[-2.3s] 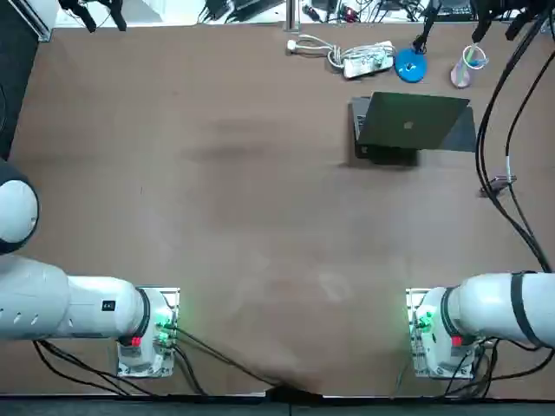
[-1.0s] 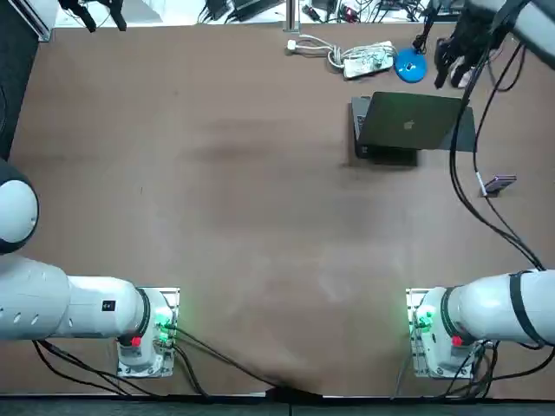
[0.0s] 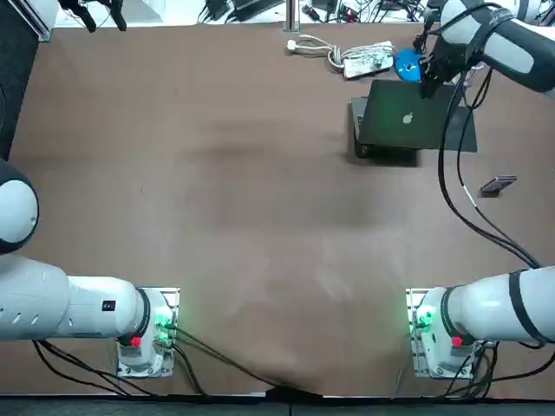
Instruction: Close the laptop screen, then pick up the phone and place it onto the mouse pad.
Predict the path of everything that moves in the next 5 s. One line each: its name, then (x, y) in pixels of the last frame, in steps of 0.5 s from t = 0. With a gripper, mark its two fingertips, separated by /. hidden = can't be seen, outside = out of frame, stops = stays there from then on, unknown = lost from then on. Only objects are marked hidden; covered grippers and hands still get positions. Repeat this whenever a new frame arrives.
dark grey laptop: (406, 116) (402, 109) (397, 113) (393, 120) stops
right gripper: (423, 96)/(430, 97) (413, 97)/(419, 98) (404, 110)/(410, 111) (402, 112)/(408, 112) (427, 102)/(436, 104) (457, 98)/(469, 102) (473, 113)/(485, 117) (487, 137)/(495, 142) (501, 162)/(505, 166) (507, 165)/(505, 181) (505, 166)/(503, 187)

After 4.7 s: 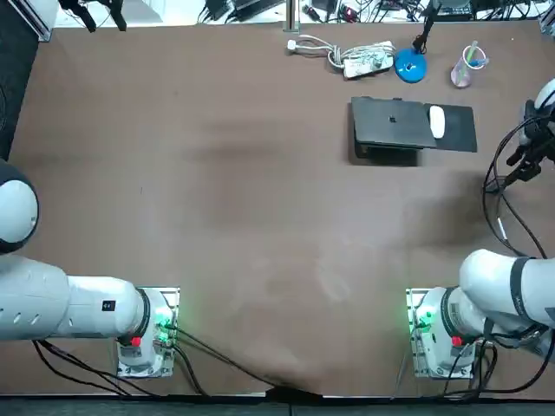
small lavender phone: (499, 183) (499, 183) (499, 182) (504, 156) (490, 101) (472, 96) (468, 96) (463, 100) (460, 104) (459, 110) (460, 115)
right gripper: (508, 163)/(504, 185) (504, 168)/(502, 188) (498, 176)/(499, 186) (502, 150)/(503, 161) (489, 95)/(491, 105) (472, 91)/(473, 102) (468, 91)/(469, 102) (464, 95)/(465, 106) (462, 97)/(462, 109) (465, 94)/(460, 113) (471, 83)/(469, 110)

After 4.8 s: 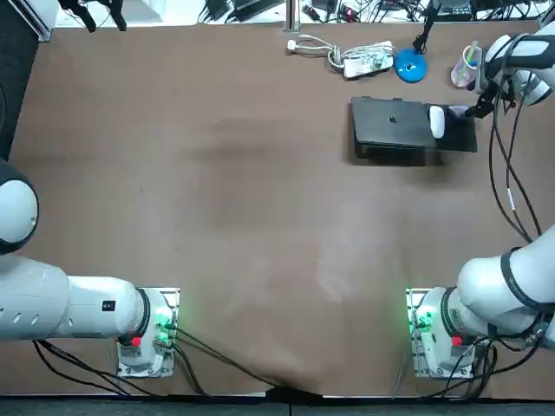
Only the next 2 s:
right gripper: (468, 88)/(467, 114) (478, 75)/(473, 102) (495, 53)/(487, 75) (502, 28)/(494, 46) (482, 19)/(497, 24)

